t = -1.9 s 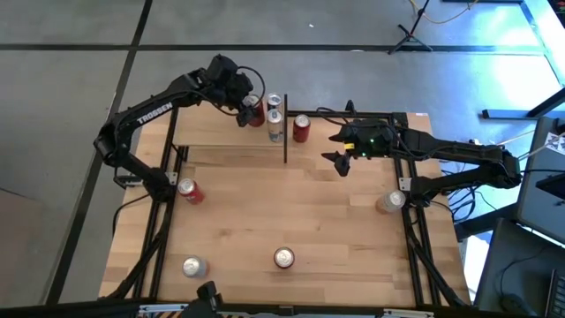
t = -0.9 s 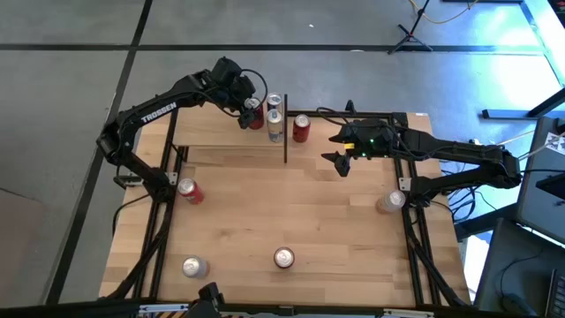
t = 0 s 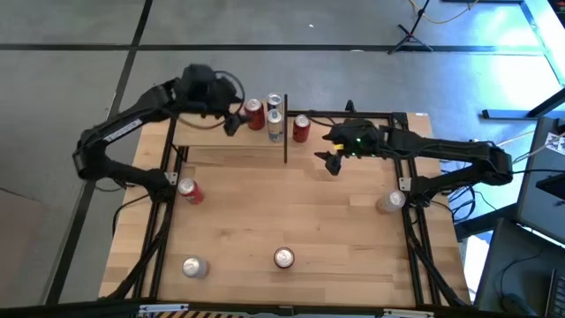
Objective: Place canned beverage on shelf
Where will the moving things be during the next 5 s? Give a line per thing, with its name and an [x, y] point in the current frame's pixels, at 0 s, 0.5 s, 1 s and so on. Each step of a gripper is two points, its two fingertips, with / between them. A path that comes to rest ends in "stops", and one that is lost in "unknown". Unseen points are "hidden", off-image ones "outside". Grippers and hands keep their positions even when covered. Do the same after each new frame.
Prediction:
red soda can: [301, 129] [301, 129] [301, 129] [300, 130] [301, 131] [301, 131] [300, 131] [304, 132] [307, 147] [307, 168] [303, 170]
robot's left gripper: [244, 102]/[253, 118] [239, 110]/[248, 125] [240, 110]/[247, 127] [240, 109]/[248, 127] [240, 109]/[248, 127] [240, 109]/[248, 127] [241, 110]/[248, 127] [240, 109]/[248, 125] [245, 130]/[251, 145] [272, 151]/[275, 168] [291, 167]/[293, 185]
robot's right gripper: [315, 153]/[322, 138] [302, 126]/[310, 114] [295, 122]/[305, 112] [295, 123]/[304, 113] [294, 121]/[304, 109] [294, 128]/[305, 115] [294, 131]/[306, 119] [296, 133]/[305, 123] [306, 145]/[312, 133] [306, 174]/[306, 158] [302, 178]/[302, 161]

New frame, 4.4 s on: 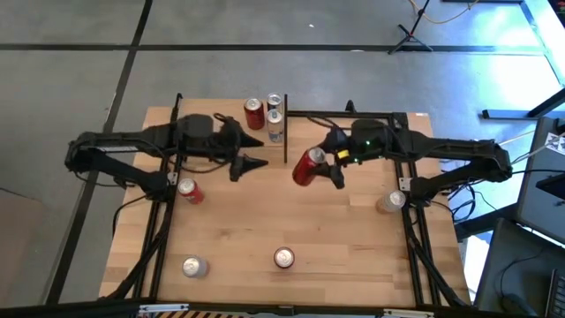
red soda can: [308, 167] [304, 170] [300, 173] [279, 168] [255, 151] [252, 142] [253, 136] [257, 132] stops
slim silver can: [275, 126] [275, 126] [275, 126] [275, 126] [275, 126] [275, 126] [275, 125] [274, 122] [274, 119] stops
robot's left gripper: [264, 145]/[268, 162] [289, 166]/[291, 183] [286, 163]/[288, 181] [243, 149]/[243, 167] [218, 145]/[215, 165] stops
robot's right gripper: [307, 170]/[307, 155] [303, 177]/[303, 161] [299, 176]/[299, 160] [277, 172]/[280, 156] [248, 155]/[255, 138] [245, 133]/[253, 120] [247, 136]/[255, 122] [251, 132]/[261, 119] [249, 130]/[259, 118] [249, 130]/[260, 116] [244, 128]/[258, 113]

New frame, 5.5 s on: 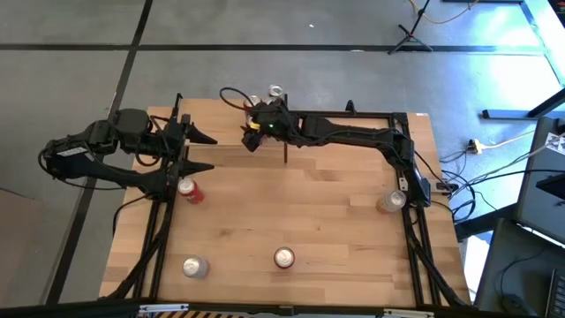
robot's left gripper: [217, 143]/[214, 166] [217, 143]/[214, 165] [232, 136]/[235, 156] [235, 135]/[241, 151] [253, 141]/[260, 154] [251, 126]/[261, 138] [253, 141]/[256, 153] [245, 160]/[243, 175] [233, 185]/[230, 203] [249, 207]/[243, 228] [269, 231]/[266, 254]
robot's right gripper: [242, 125]/[257, 110] [242, 112]/[257, 95] [274, 100]/[283, 86] [282, 98]/[284, 89] [294, 107]/[295, 102] [294, 109]/[295, 103] [284, 105]/[286, 101] [271, 139]/[274, 131] [280, 193]/[291, 169] [290, 229]/[298, 205] [318, 246]/[325, 224]

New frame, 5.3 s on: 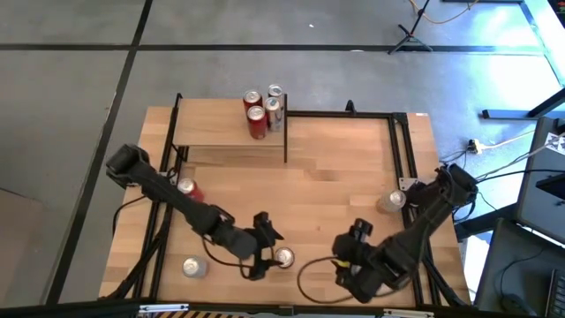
red soda can: [283, 258] [283, 258] [283, 255] [282, 247] [259, 202] [235, 169] [224, 137] [232, 115] [237, 109] stops
robot's left gripper: [283, 241]/[283, 264] [287, 246]/[288, 268] [287, 244]/[288, 265] [285, 237]/[287, 253] [259, 189]/[263, 205] [232, 149]/[235, 163] [221, 123]/[227, 137] [230, 99]/[237, 110] [236, 97]/[243, 107] stops
robot's right gripper: [331, 259]/[340, 237] [338, 273]/[347, 252] [340, 272]/[347, 250] [339, 271]/[346, 248] [333, 224]/[342, 203] [315, 188]/[324, 170] [312, 172]/[317, 153] [309, 153]/[307, 135] stops

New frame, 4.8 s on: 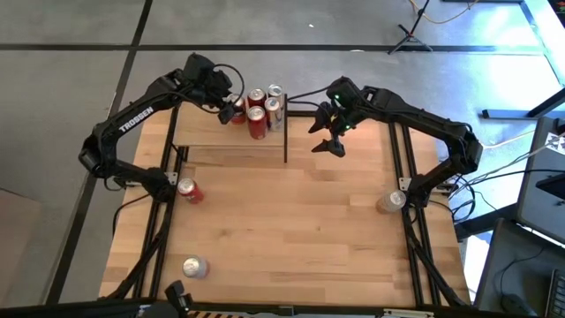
red soda can: [191, 191] [191, 191] [191, 191] [191, 191] [191, 191] [191, 191] [191, 191] [191, 191] [206, 184] [225, 177] [245, 169]
robot's left gripper: [235, 97]/[241, 108] [232, 95]/[242, 108] [220, 87]/[231, 102] [203, 129]/[215, 142] [190, 150]/[209, 155] [182, 176]/[200, 184] [180, 182]/[197, 190] [180, 185]/[197, 194] [183, 189]/[197, 195] [193, 171]/[207, 175] [227, 164]/[236, 170]
robot's right gripper: [312, 151]/[309, 134] [312, 151]/[309, 134] [311, 150]/[310, 134] [310, 155]/[316, 142] [323, 171]/[327, 155] [331, 184]/[334, 169] [325, 183]/[329, 168] [322, 182]/[327, 167] [321, 181]/[325, 166] [318, 180]/[321, 165] [294, 174]/[293, 159]

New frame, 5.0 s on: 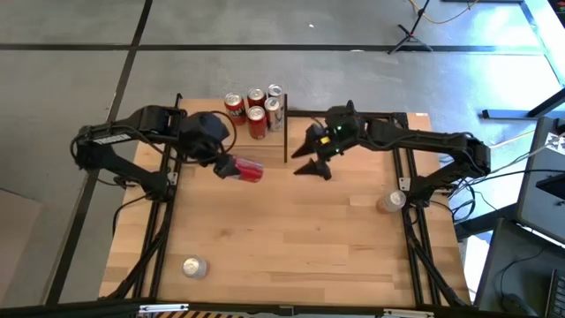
red soda can: [245, 169] [253, 163] [258, 158] [257, 155] [247, 154] [240, 146] [237, 135] [236, 128] stops
robot's left gripper: [227, 164]/[236, 170] [238, 157]/[246, 165] [242, 151]/[250, 160] [245, 141]/[254, 149] [240, 138]/[250, 146] [220, 130]/[234, 135] [221, 122]/[236, 127] [222, 118]/[237, 123] stops
robot's right gripper: [294, 174]/[293, 159] [278, 150]/[278, 145] [275, 156]/[275, 155] [274, 161]/[274, 161] [276, 160]/[276, 160] [302, 148]/[302, 148] [305, 152]/[305, 152] stops

